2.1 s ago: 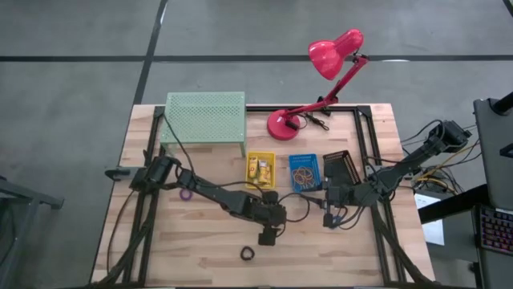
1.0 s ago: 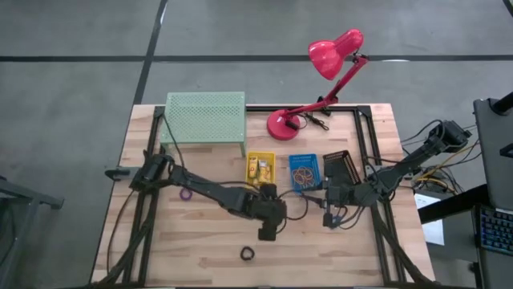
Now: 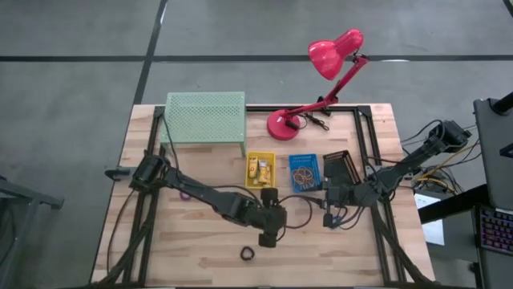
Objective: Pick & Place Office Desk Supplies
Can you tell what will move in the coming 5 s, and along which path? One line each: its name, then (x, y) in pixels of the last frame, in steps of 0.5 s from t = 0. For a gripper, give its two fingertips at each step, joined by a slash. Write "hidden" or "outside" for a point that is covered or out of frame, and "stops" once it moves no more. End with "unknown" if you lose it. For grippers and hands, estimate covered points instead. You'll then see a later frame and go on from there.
robot's right gripper: (300, 195)/(300, 191) (300, 195)/(300, 192) (301, 209)/(301, 206) (295, 225)/(295, 221) (294, 222)/(293, 219) (293, 219)/(293, 215) (293, 216)/(293, 213) (293, 215)/(295, 205) (286, 225)/(288, 211) (285, 223)/(287, 209) (281, 223)/(284, 210)

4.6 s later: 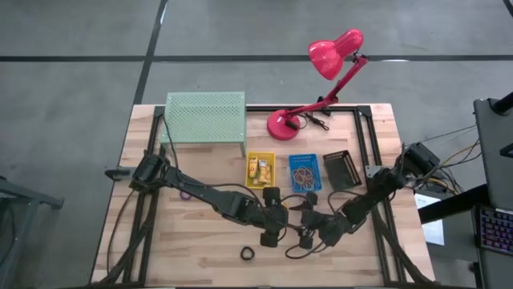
yellow hair tie: (284, 207) (284, 207) (284, 207) (284, 207) (284, 207) (286, 208) (292, 211) (297, 213) (315, 200) (337, 183) hidden
robot's left gripper: (287, 208)/(286, 224) (286, 208)/(286, 224) (287, 208)/(286, 224) (287, 208)/(286, 224) (287, 208)/(286, 224) (287, 208)/(286, 224) (287, 209)/(286, 225) (287, 208)/(286, 224) (287, 208)/(286, 224) (289, 193)/(289, 209) (284, 171)/(287, 189)
robot's right gripper: (284, 222)/(287, 209) (281, 222)/(283, 209) (281, 220)/(283, 211) (282, 215)/(283, 210) (282, 213)/(283, 211) (284, 212)/(284, 211) (290, 208)/(291, 206) (293, 219)/(293, 217) (314, 206)/(314, 204) (332, 183)/(334, 182) (337, 171)/(339, 170)

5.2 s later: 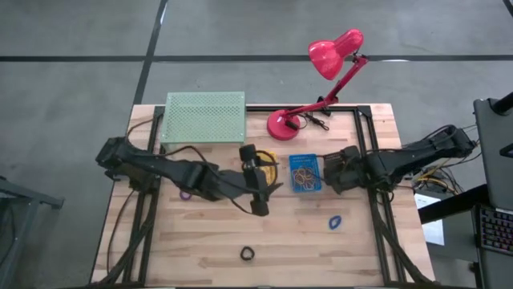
robot's left gripper: (279, 163)/(283, 182) (275, 158)/(280, 177) (275, 158)/(280, 177) (272, 160)/(276, 178) (254, 163)/(260, 179) (227, 170)/(238, 181) (203, 192)/(216, 198) (194, 194)/(206, 200) (194, 193)/(206, 200) (185, 195)/(196, 201) (184, 194)/(194, 199)

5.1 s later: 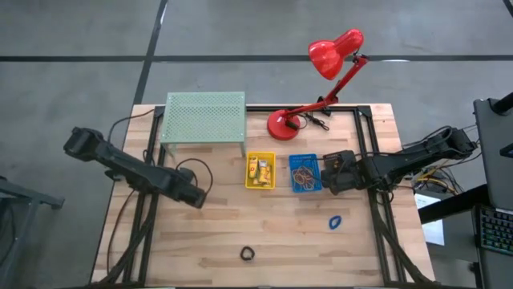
purple hair tie: hidden hidden hidden hidden hidden hidden (239, 176) (254, 179) (281, 192) (300, 201) (298, 210)
robot's left gripper: (182, 193)/(192, 197) (186, 193)/(195, 196) (188, 193)/(196, 196) (193, 195)/(195, 196) (193, 195)/(195, 196) (203, 193)/(205, 193) (231, 178)/(232, 179) (254, 182)/(255, 184) (283, 199)/(284, 201) (299, 207)/(299, 209) (299, 215)/(299, 217)

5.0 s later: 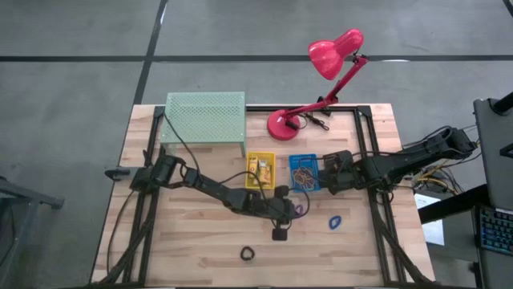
robot's left gripper: (299, 215)/(299, 217) (296, 216)/(296, 219) (297, 213)/(296, 222) (298, 209)/(298, 219) (282, 201)/(280, 212) (225, 175)/(223, 187) (197, 174)/(196, 185) (197, 174)/(196, 186) (201, 179)/(199, 190) (204, 183)/(202, 193) (205, 185)/(203, 195)

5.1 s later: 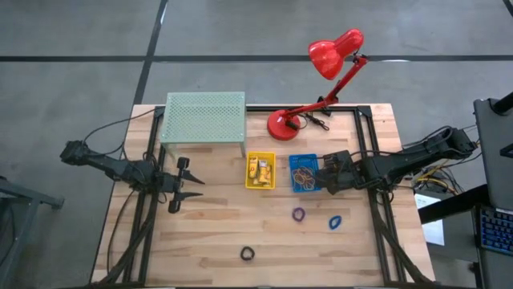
robot's right gripper: (324, 174)/(327, 173) (323, 169)/(327, 168) (316, 174)/(318, 173) (295, 187)/(297, 183) (285, 218)/(289, 210) (293, 214)/(301, 211) (300, 216)/(308, 214) (299, 215)/(308, 213) (299, 213)/(308, 211) (300, 213)/(305, 212) (299, 213)/(300, 213)

